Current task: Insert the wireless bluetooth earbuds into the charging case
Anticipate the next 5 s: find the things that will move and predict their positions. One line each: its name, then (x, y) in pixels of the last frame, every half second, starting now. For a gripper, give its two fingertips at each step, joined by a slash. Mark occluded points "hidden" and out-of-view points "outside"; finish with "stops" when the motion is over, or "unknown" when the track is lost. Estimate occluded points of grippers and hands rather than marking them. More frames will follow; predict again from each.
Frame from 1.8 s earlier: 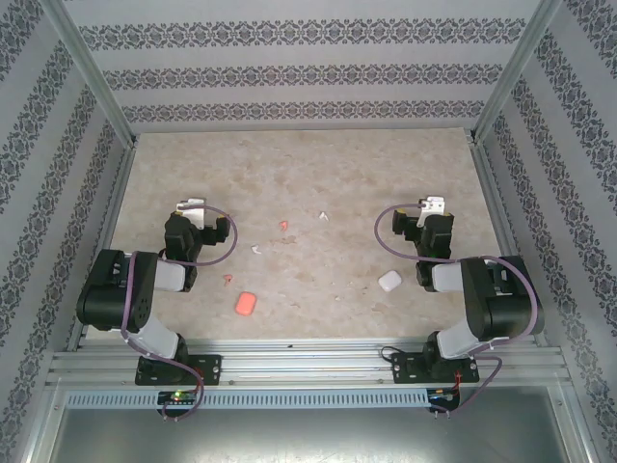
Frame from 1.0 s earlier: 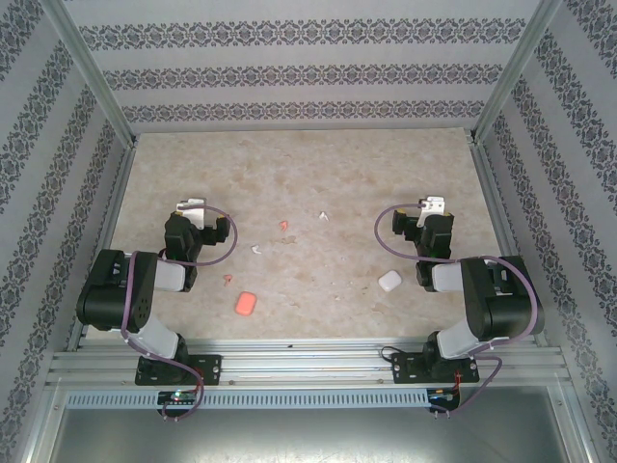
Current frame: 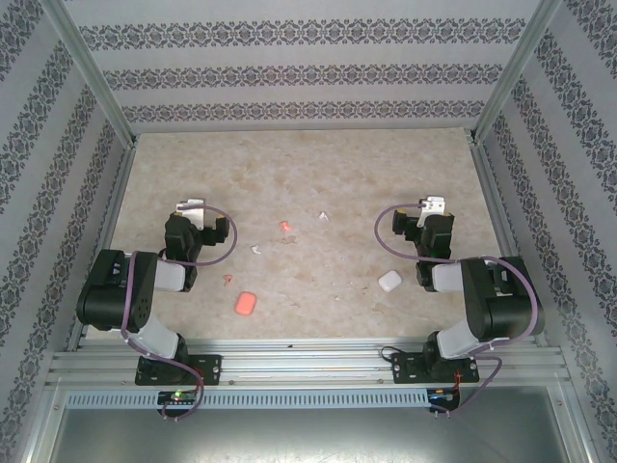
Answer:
white charging case: (389, 281) (389, 281) (389, 281) (387, 281) (373, 279) (359, 275) (359, 274) (360, 275) (360, 275) (361, 277) (359, 280)
robot's left gripper: (188, 212)/(220, 214) (175, 207)/(209, 207) (179, 214)/(213, 211) (226, 242)/(258, 244) (230, 243)/(262, 245) (282, 247)/(303, 273) (350, 252)/(353, 283) (360, 259)/(358, 286) (358, 265)/(357, 286) (356, 269)/(355, 284) (352, 275)/(352, 287)
robot's right gripper: (404, 210)/(437, 213) (412, 190)/(448, 196) (380, 247)/(414, 251) (375, 277)/(409, 282) (346, 281)/(375, 289) (352, 260)/(381, 273) (378, 259)/(403, 279) (379, 272)/(404, 291) (382, 274)/(407, 293) (381, 273)/(406, 293) (379, 268)/(402, 288)

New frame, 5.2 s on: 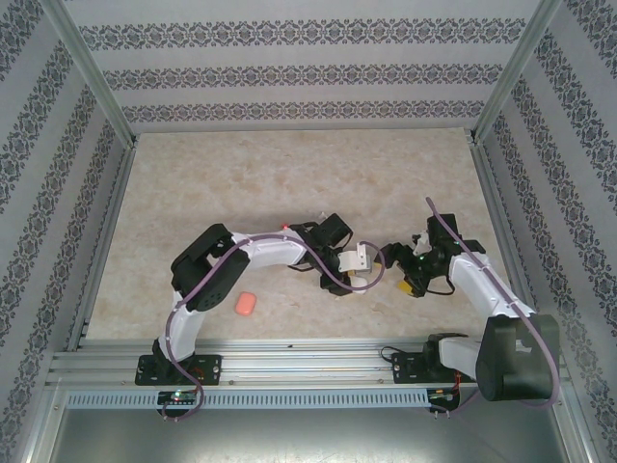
white charging case: (357, 283) (349, 276) (349, 273) (350, 272) (350, 269) (348, 265) (342, 248) (328, 221) (317, 204) (310, 198) (311, 197)
robot's left gripper: (349, 278)/(350, 290) (337, 272)/(340, 283) (339, 266)/(343, 276) (341, 266)/(344, 275) (340, 262)/(344, 272) (340, 259)/(344, 269) (332, 239)/(342, 259) (283, 192)/(303, 204) (297, 199)/(305, 200) (303, 199)/(306, 198) (305, 198)/(306, 198)
robot's right gripper: (376, 264)/(396, 284) (364, 260)/(380, 279) (350, 265)/(365, 282) (348, 264)/(358, 277) (348, 262)/(354, 270) (345, 260)/(349, 266) (338, 252)/(341, 255) (332, 221)/(334, 223) (314, 200)/(316, 202) (312, 199)/(313, 200) (312, 192)/(315, 196)

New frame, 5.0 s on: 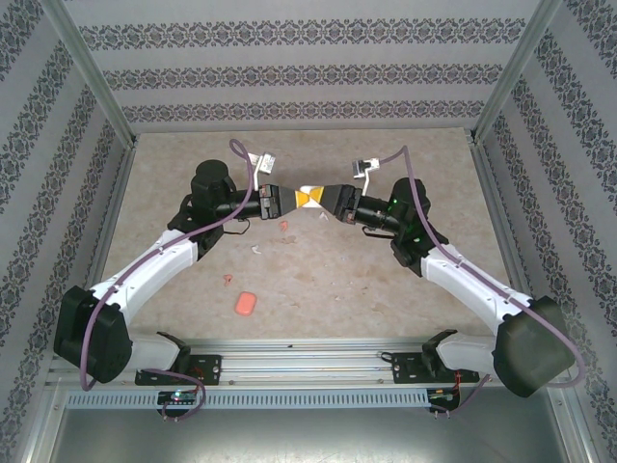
white charging case: (311, 197) (309, 204) (308, 206) (307, 206) (307, 205) (307, 205) (306, 205) (305, 206) (302, 208) (299, 210) (288, 216)
robot's left gripper: (305, 197)/(306, 198) (302, 201)/(303, 204) (300, 204)/(301, 208) (300, 204)/(301, 208) (301, 200)/(301, 208) (302, 200)/(302, 208) (302, 204)/(302, 208) (301, 205)/(301, 208) (296, 202)/(297, 205) (293, 210)/(294, 214) (284, 218)/(286, 222)
robot's right gripper: (312, 193)/(315, 197) (322, 192)/(327, 189) (314, 206)/(317, 204) (307, 211)/(309, 208) (307, 209)/(309, 207) (307, 210)/(309, 207) (307, 211)/(308, 209) (307, 210)/(310, 207) (304, 205)/(309, 203) (307, 193)/(314, 193) (311, 190)/(320, 193)

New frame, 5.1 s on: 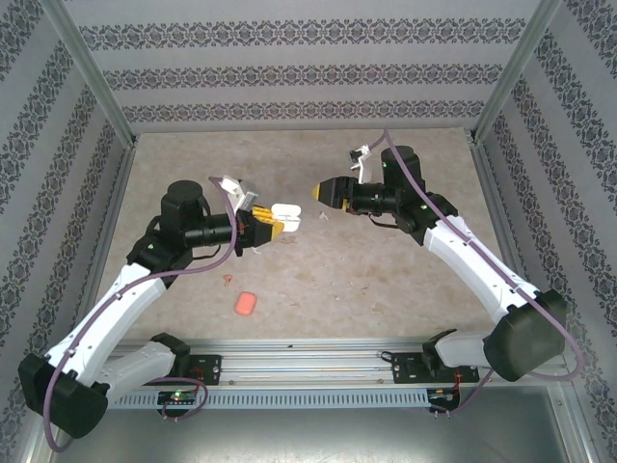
white charging case: (285, 217) (252, 238) (241, 260) (239, 263) stops
robot's left gripper: (279, 220)/(281, 224) (246, 241)/(250, 246) (235, 265)/(238, 269) (234, 266)/(237, 271) stops
robot's right gripper: (314, 193)/(324, 197) (273, 215)/(286, 216) (234, 242)/(247, 237) (242, 247)/(256, 240) (246, 252)/(259, 244) (246, 254)/(260, 246) (241, 250)/(256, 243) (241, 248)/(255, 240) (243, 251)/(256, 244) (245, 250)/(255, 244) (249, 248)/(255, 245)

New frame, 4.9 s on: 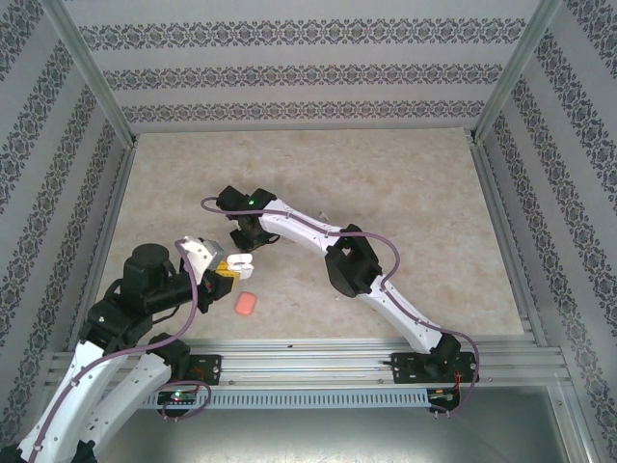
white charging case: (240, 266) (244, 263) (255, 247) (274, 215) (290, 199) (288, 193) stops
robot's left gripper: (234, 269)/(238, 273) (237, 269)/(240, 274) (250, 252)/(254, 257) (268, 217)/(272, 222) (286, 202)/(290, 206) (285, 195)/(290, 199) stops
robot's right gripper: (249, 248)/(255, 245) (260, 249)/(266, 246) (275, 213)/(283, 211) (306, 185)/(314, 184) (296, 179)/(304, 179) (285, 182)/(292, 184) (281, 182)/(288, 183) (277, 183)/(284, 184) (279, 187)/(287, 188) (283, 191)/(291, 192) (282, 192)/(292, 192)

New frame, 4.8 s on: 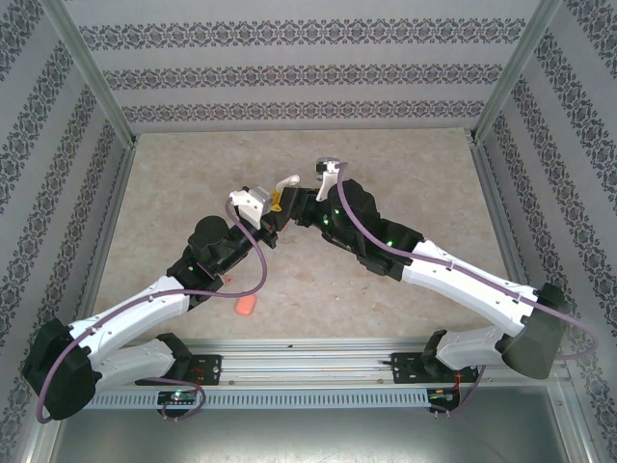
white charging case: (288, 191) (289, 192) (288, 191) (287, 191) (288, 196) (291, 200) (291, 201) (290, 205) (286, 225) (286, 233) (287, 232)
white earbud: hidden hidden hidden hidden (285, 198) hidden hidden (286, 209) (282, 227) (282, 234) (283, 233)
robot's left gripper: (284, 195)/(289, 198) (285, 195)/(290, 199) (285, 196)/(289, 200) (282, 196)/(287, 199) (286, 203)/(290, 207) (287, 206)/(291, 210) (288, 206)/(292, 211) (286, 210)/(290, 214) (279, 230)/(283, 235) stops
robot's right gripper: (282, 192)/(292, 192) (282, 192)/(292, 193) (283, 193)/(296, 194) (290, 199)/(304, 200) (287, 200)/(295, 201) (284, 205)/(291, 205) (286, 203)/(292, 204) (296, 185)/(304, 186) (325, 184)/(335, 186) (313, 198)/(326, 198) (313, 208)/(325, 206)

